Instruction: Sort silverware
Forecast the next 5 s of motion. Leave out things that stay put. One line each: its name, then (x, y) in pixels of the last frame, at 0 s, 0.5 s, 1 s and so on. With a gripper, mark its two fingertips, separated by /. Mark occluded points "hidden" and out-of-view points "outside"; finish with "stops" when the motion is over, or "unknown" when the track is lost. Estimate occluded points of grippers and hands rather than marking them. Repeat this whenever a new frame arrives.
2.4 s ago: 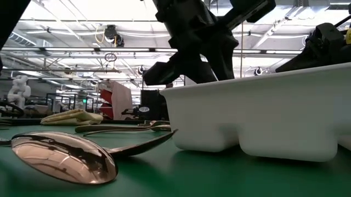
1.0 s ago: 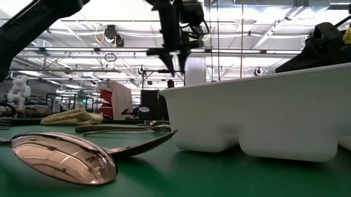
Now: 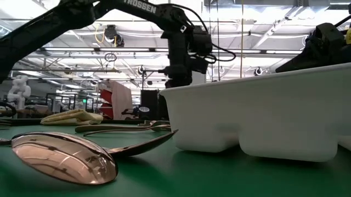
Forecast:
robot's left gripper: (183, 104)/(181, 104) (182, 123)/(180, 124) (179, 123)/(179, 123) (173, 104)/(173, 104) (173, 113)/(169, 112) (170, 123)/(166, 123) (169, 123)/(169, 123) (171, 111)/(171, 111) (178, 74)/(178, 74) (175, 41)/(175, 41) outside
robot's right gripper: (275, 71)/(275, 84) (275, 71)/(275, 84) (275, 71)/(275, 84) (275, 71)/(275, 84) (274, 72)/(275, 84) (274, 72)/(275, 84) (274, 72)/(275, 84) (274, 71)/(275, 84) (273, 71)/(275, 84) (262, 42)/(265, 55) (212, 65)/(218, 68)

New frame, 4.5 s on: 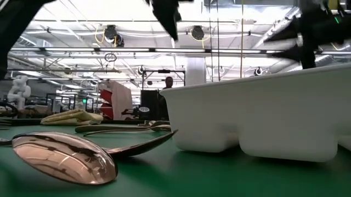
copper fork: hidden hidden hidden hidden hidden (231, 44) (250, 30) (259, 48) (269, 66) hidden hidden
robot's left gripper: (175, 41)/(175, 41) outside outside outside outside outside outside stops
robot's right gripper: (262, 42)/(265, 55) (212, 65)/(218, 68) (189, 104)/(195, 104) (190, 125)/(196, 125) (195, 116)/(195, 116) (227, 46)/(227, 46) (248, 30)/(248, 30) (260, 41)/(260, 41) (275, 80)/(275, 80) (286, 118)/(286, 118) (282, 91)/(302, 109)

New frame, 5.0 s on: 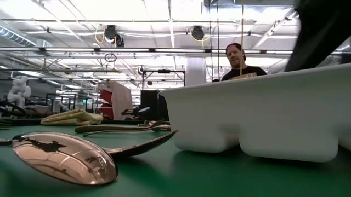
copper knife: (137, 129) (137, 129) (137, 129) (137, 129) (137, 129) (137, 129) (137, 129) (137, 129) (152, 120) (233, 46) (279, 67)
robot's right gripper: (282, 91)/(302, 109) (256, 39)/(263, 48) (246, 80)/(248, 84) (261, 103)/(262, 104) (239, 95)/(240, 97) (267, 100)/(266, 100) (175, 64)/(176, 68) (168, 123)/(166, 121) (171, 130)/(171, 130) (238, 39)/(238, 39) (310, 77)/(310, 77)

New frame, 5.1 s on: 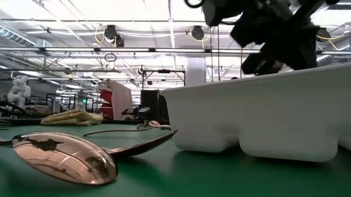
slim copper utensil: (144, 126) (144, 126) (144, 126) (144, 126) (144, 126) (144, 126) (144, 126) (144, 126) (144, 126) (143, 126) (152, 96)
robot's left gripper: outside outside outside outside outside outside outside (138, 57)/(138, 56) (142, 103)/(149, 100) (138, 131)/(148, 129) (142, 119)/(142, 119)
robot's right gripper: (309, 83)/(309, 83) (306, 115)/(304, 116) (240, 65)/(231, 70) (140, 80)/(149, 86) (139, 107)/(148, 112) (129, 116)/(136, 119) (156, 68)/(160, 70) (214, 15)/(216, 16) outside/(228, 0) outside outside

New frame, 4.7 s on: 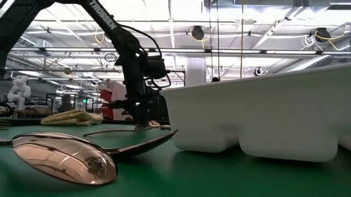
slim copper utensil: (142, 126) (159, 75) hidden hidden hidden hidden hidden hidden hidden hidden hidden
robot's left gripper: (137, 135)/(141, 134) (158, 87)/(158, 87) (218, 35)/(218, 35) (265, 74)/(265, 74) (291, 94)/(291, 93) (278, 100)/(294, 75) (168, 82)/(177, 74) (136, 123)/(143, 123) (143, 129)/(150, 126) (142, 149)/(148, 149) (151, 111)/(151, 110)

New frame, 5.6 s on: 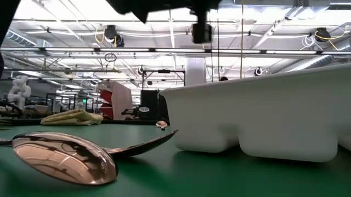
robot's left gripper: outside (314, 30)/(314, 29) (326, 70)/(327, 69) (325, 75)/(326, 74) (350, 85)/outside (346, 90)/outside (310, 30)/outside (167, 96)/(178, 93) (157, 114)/(163, 112) (159, 129)/(163, 126) (168, 126)/(168, 126)

